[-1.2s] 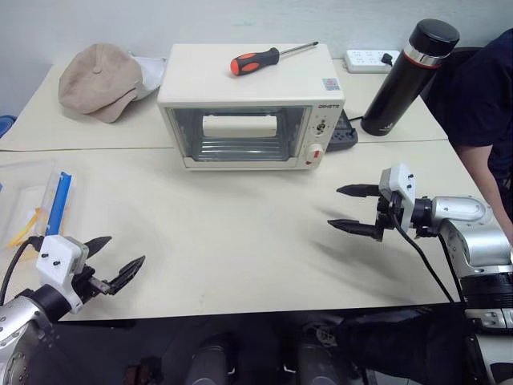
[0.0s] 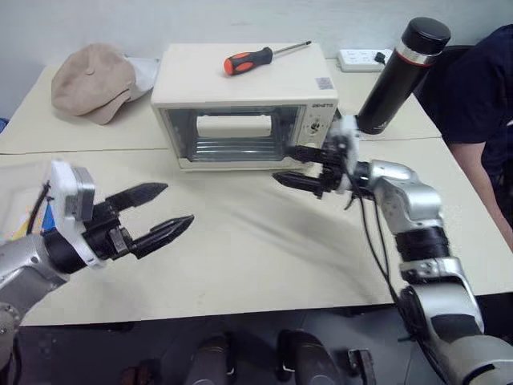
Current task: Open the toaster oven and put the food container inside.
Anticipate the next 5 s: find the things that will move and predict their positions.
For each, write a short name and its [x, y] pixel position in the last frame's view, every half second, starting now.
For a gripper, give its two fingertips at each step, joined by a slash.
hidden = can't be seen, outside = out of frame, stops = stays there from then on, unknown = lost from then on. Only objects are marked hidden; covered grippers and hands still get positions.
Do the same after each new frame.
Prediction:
glass toaster oven door with white handle: [232, 137] [231, 151] [230, 164] [229, 175] [232, 187] [235, 197] stops
clear food container with blue clips: [17, 210] [14, 211] [11, 213] [9, 214] [13, 213] [17, 211] [24, 206] [30, 206] [77, 199] [148, 189] [220, 179]
left gripper: [168, 185]/[194, 217] [164, 164]/[191, 193] [180, 152]/[196, 167] [174, 166]/[184, 169] [117, 214]/[139, 219] [71, 253]/[103, 258] outside outside outside outside [171, 171]/[174, 185]
right gripper: [285, 150]/[273, 175] [265, 157]/[258, 187] [259, 173]/[254, 206] [259, 182]/[258, 217] [268, 178]/[273, 217] [274, 175]/[284, 217] [265, 177]/[277, 219] [271, 180]/[280, 223] [289, 179]/[293, 220] [312, 177]/[310, 215] [336, 175]/[328, 211]

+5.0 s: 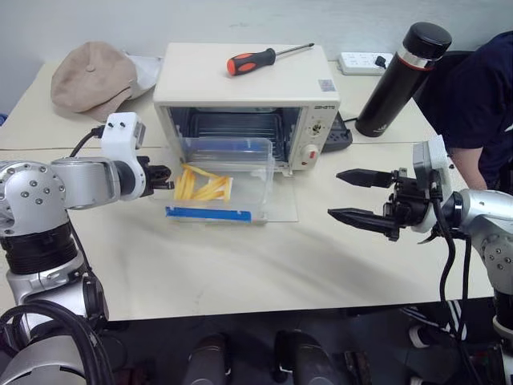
glass toaster oven door with white handle: [239, 197] [239, 197] [239, 197] [239, 197] [239, 197] [236, 197] [235, 197] [236, 197] [234, 197] [234, 185] [232, 137]
clear food container with blue clips: [220, 179] [234, 180] [236, 182] [234, 178] [233, 158] [236, 137] [236, 136] [236, 130] [230, 128] stops
left gripper: [171, 171]/[174, 185] [188, 162]/[190, 171] [195, 197]/[193, 202] [201, 227]/[198, 231] [203, 187]/[201, 191] [196, 159]/[194, 164] [206, 169]/[204, 173] [220, 161]/[218, 166] [191, 168]/[195, 186] [137, 176]/[155, 219] [104, 166]/[128, 203]
right gripper: [336, 175]/[328, 211] [334, 176]/[325, 213] [312, 209]/[308, 229] [281, 226]/[283, 230] [264, 185]/[266, 189] [260, 163]/[263, 167] [266, 171]/[269, 175] [283, 193]/[286, 197] [296, 227]/[298, 230] [295, 220]/[295, 226] [341, 144]/[327, 165]

